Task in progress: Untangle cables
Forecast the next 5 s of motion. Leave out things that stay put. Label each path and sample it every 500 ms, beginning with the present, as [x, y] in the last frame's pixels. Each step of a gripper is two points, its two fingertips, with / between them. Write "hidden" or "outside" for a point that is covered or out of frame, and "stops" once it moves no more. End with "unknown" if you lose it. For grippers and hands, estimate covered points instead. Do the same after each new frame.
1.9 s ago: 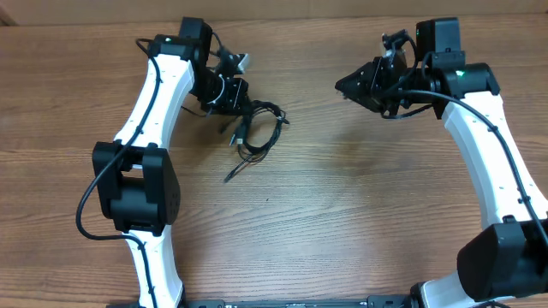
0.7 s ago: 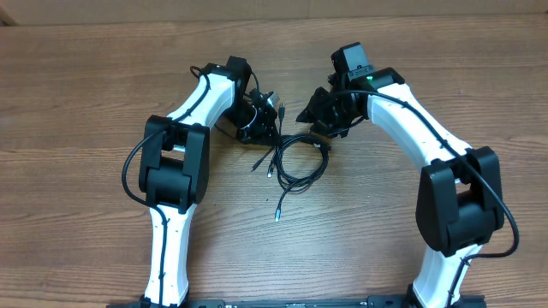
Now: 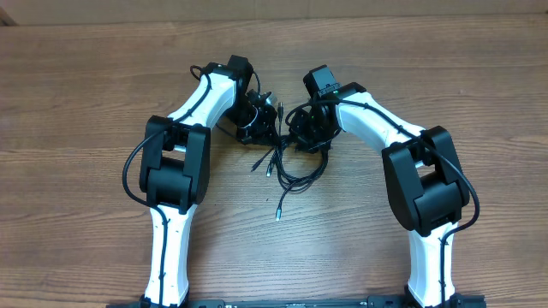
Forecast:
black cable bundle: [297, 161] [296, 162] [289, 151] [293, 150] [296, 150] [297, 153] [301, 156] [276, 152] stops
robot's left gripper: [279, 144]/[280, 144] [277, 145]/[277, 145] [275, 134]/[275, 134] [286, 130]/[286, 130] [291, 128]/[291, 128] [288, 130]/[288, 130] [284, 129]/[284, 129] [250, 138]/[255, 137] [252, 140]/[269, 137] [253, 143]/[262, 141] [253, 145]/[253, 145]
robot's right gripper: [288, 143]/[295, 148] [288, 144]/[295, 148] [278, 143]/[284, 146] [283, 117]/[290, 122] [296, 118]/[303, 124] [286, 127]/[293, 133] [290, 136]/[290, 136] [328, 95]/[328, 95] [334, 109]/[340, 113] [336, 111]/[342, 115] [335, 111]/[343, 116]

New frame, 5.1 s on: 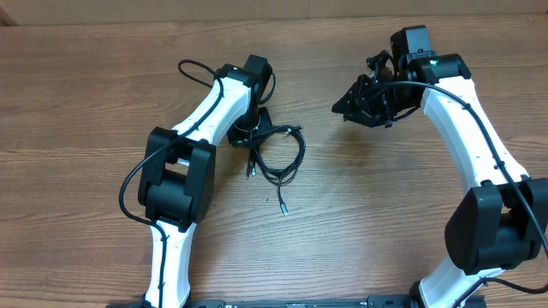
black cable bundle: [277, 157] [285, 103] [293, 112] [293, 114] [288, 113] [282, 113] [286, 109] [288, 106] [274, 119] [267, 136] [268, 145]
robot's left gripper: [255, 144]/[255, 144] [277, 88]/[277, 88] [286, 93]/[286, 93] [292, 92]/[292, 92] [289, 92]/[289, 92] [282, 95]/[283, 95] [281, 86]/[281, 86] [271, 89]/[271, 89] [254, 112]/[255, 112] [263, 121]/[263, 121] [267, 134]/[267, 134]
robot's right gripper: [335, 111]/[342, 115] [312, 96]/[317, 102] [299, 91]/[306, 98] [297, 87]/[304, 95] [281, 88]/[287, 95] [272, 87]/[277, 93] [271, 89]/[275, 94] [282, 101]/[282, 101] [305, 75]/[305, 75] [321, 95]/[327, 100] [325, 101]/[341, 110]

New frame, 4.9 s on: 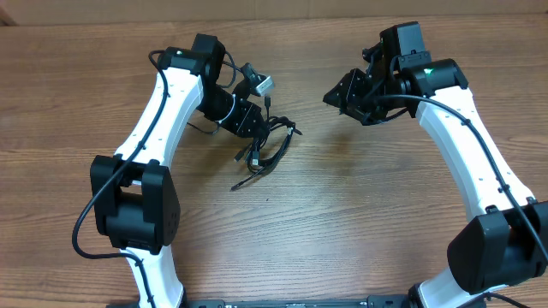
black cable bundle: [269, 145] [264, 145] [258, 145] [275, 147] [287, 148] [287, 148] [287, 148] [287, 148] [285, 147] [284, 142] [290, 133]
robot's left gripper: [268, 134]/[268, 134] [266, 135]/[266, 135] [235, 117]/[235, 117] [276, 131]/[290, 134] [272, 119]/[287, 120] [262, 119]/[274, 121] [266, 109]/[277, 114] [264, 116]/[276, 123] [268, 123]/[269, 123] [264, 105]/[264, 105] [281, 103]/[282, 103]
robot's right gripper: [326, 101]/[340, 109] [322, 104]/[339, 112] [334, 100]/[352, 111] [367, 98]/[388, 114] [366, 100]/[388, 115] [366, 100]/[389, 115] [366, 102]/[389, 117] [366, 102]/[389, 118] [366, 103]/[389, 118] [320, 93]/[337, 105] [298, 100]/[310, 112]

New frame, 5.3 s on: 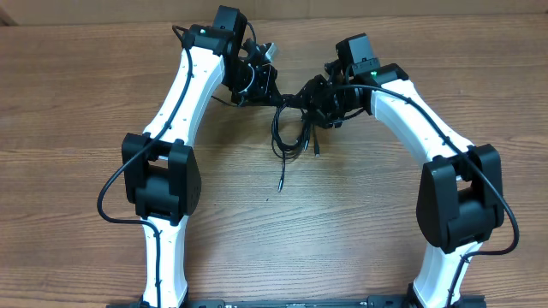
black cable bundle: [293, 128] [291, 131] [293, 139] [294, 142] [296, 139] [299, 141] [300, 145] [301, 147] [297, 140] [287, 139] [282, 141]
robot's left gripper: [282, 102]/[282, 102] [285, 103]/[285, 103] [280, 115]/[280, 115] [268, 125]/[268, 125] [270, 128]/[275, 127] [280, 133]/[280, 133] [285, 122]/[286, 122] [283, 127]/[283, 127] [264, 130]/[264, 130] [256, 144]/[256, 144] [256, 138]/[257, 138]
robot's right gripper: [290, 106]/[301, 117] [289, 101]/[300, 112] [289, 107]/[300, 118] [289, 113]/[300, 124] [289, 114]/[300, 124] [289, 116]/[301, 126] [289, 116]/[300, 126] [293, 129]/[293, 129] [298, 111]/[298, 111] [315, 125]/[315, 125] [318, 124]/[318, 124]

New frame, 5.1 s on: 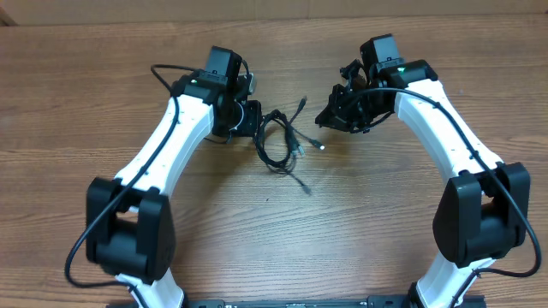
black cable bundle: [280, 142] [273, 145] [268, 148] [265, 150] [265, 150] [265, 150] [265, 150] [266, 151] [267, 151] [267, 151] [271, 147]
robot's left gripper: [255, 128]/[256, 128] [256, 128]/[268, 128] [252, 128]/[278, 131] [243, 125]/[275, 132] [236, 143]/[259, 139] [239, 125]/[260, 129] [239, 131]/[259, 136] [241, 132]/[257, 137] [240, 133]/[258, 138] [242, 133]/[257, 137] [247, 142]/[247, 142]
robot's right gripper: [318, 122]/[318, 122] [325, 120]/[325, 120] [325, 120]/[332, 124] [328, 122]/[344, 130] stops

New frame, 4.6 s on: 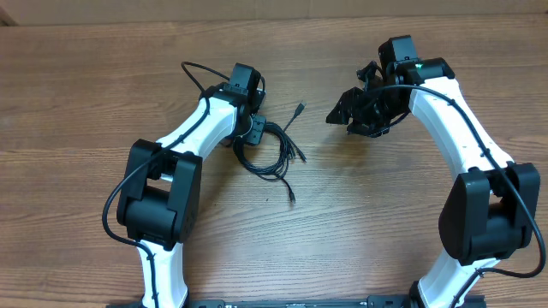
black cable bundle: [267, 151] [272, 146] [278, 138] [279, 131] [284, 132] [287, 133] [311, 130] [335, 131] [320, 137] [327, 135] [330, 130]
robot's left gripper: [244, 134]/[254, 137] [248, 136]/[248, 136] [260, 118]/[261, 118] [263, 108]/[263, 108] [271, 110]/[271, 110] [273, 110]/[273, 110] [259, 113]/[259, 112] [240, 117]/[242, 116] [301, 109]/[312, 111] [304, 117]/[314, 116] [297, 125]/[305, 124]
robot's right gripper: [329, 122]/[346, 129] [327, 119]/[343, 126] [312, 108]/[324, 117] [308, 106]/[316, 114] [281, 103]/[289, 113] [271, 106]/[278, 115] [294, 127]/[294, 127] [324, 115]/[325, 115] [305, 125]/[305, 125] [310, 123]/[310, 123] [310, 117]/[310, 117]

